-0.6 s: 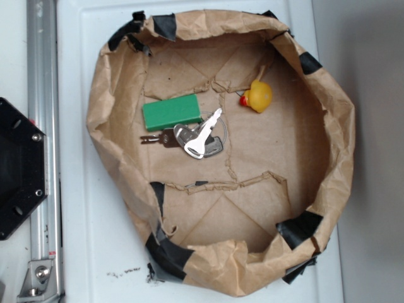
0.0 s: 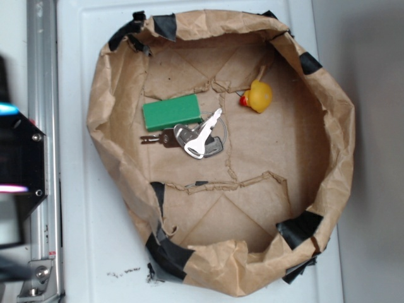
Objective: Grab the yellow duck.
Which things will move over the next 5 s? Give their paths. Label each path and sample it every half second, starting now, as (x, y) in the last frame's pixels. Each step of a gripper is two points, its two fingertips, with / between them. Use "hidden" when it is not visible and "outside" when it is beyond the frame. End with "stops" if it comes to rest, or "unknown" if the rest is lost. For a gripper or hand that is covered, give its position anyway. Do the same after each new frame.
yellow rubber duck: (257, 97) hidden hidden hidden hidden hidden hidden hidden hidden hidden (270, 144)
black robot gripper: outside outside outside (213, 61)/(213, 126) (223, 68)/(222, 128) (237, 74)/(235, 131) (252, 79)/(249, 134) (269, 78)/(263, 133) (266, 75)/(260, 130) (241, 69)/(236, 124) (237, 71)/(227, 125)

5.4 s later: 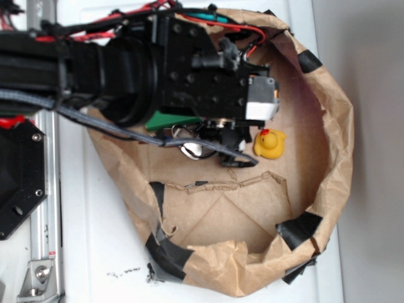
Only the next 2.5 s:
black robot gripper: (232, 68)/(223, 125) (236, 92)/(227, 151) (258, 96)/(252, 152) (271, 96)/(267, 151) (271, 108)/(267, 147) (262, 110)/(260, 141)

